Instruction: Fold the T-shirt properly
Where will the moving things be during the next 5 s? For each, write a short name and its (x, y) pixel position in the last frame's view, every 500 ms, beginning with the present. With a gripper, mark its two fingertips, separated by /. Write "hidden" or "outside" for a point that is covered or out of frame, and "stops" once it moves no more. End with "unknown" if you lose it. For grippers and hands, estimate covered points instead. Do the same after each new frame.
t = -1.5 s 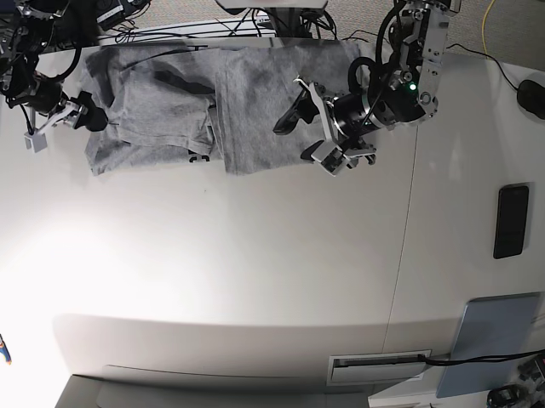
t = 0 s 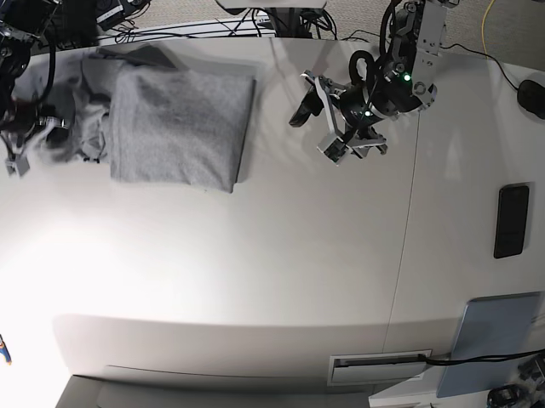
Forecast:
grey T-shirt with black lettering: (132, 118) (175, 125) (208, 130) (224, 131) (236, 130) (238, 129) (238, 129) (234, 129) (239, 150) (258, 166) (271, 172)
robot's left gripper: (321, 148)/(296, 127) (315, 134)/(291, 114) (311, 129)/(288, 110) (311, 128)/(288, 109) (316, 129)/(293, 109) (348, 130)/(326, 111) (262, 115)/(261, 114) (254, 76)/(254, 75) (281, 143)/(281, 143) (314, 205)/(313, 205) (317, 229)/(316, 228)
robot's right gripper: (71, 128)/(67, 128) (148, 145)/(142, 145) (212, 154)/(206, 155) (232, 157)/(226, 160) (305, 125)/(292, 137) (253, 160)/(238, 169) (208, 230)/(208, 230) (203, 214)/(202, 214) (176, 180)/(176, 180) (197, 128)/(197, 128) (199, 118)/(199, 118)

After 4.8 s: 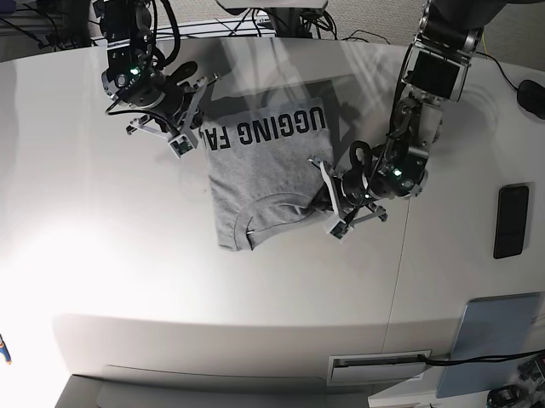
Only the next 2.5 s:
robot's left gripper: (318, 207)/(317, 207) (355, 211)/(354, 211) (405, 91)/(404, 90) outside outside unknown
robot's right gripper: (199, 117)/(199, 118) (182, 112)/(181, 112) (111, 35)/(110, 35) outside outside unknown

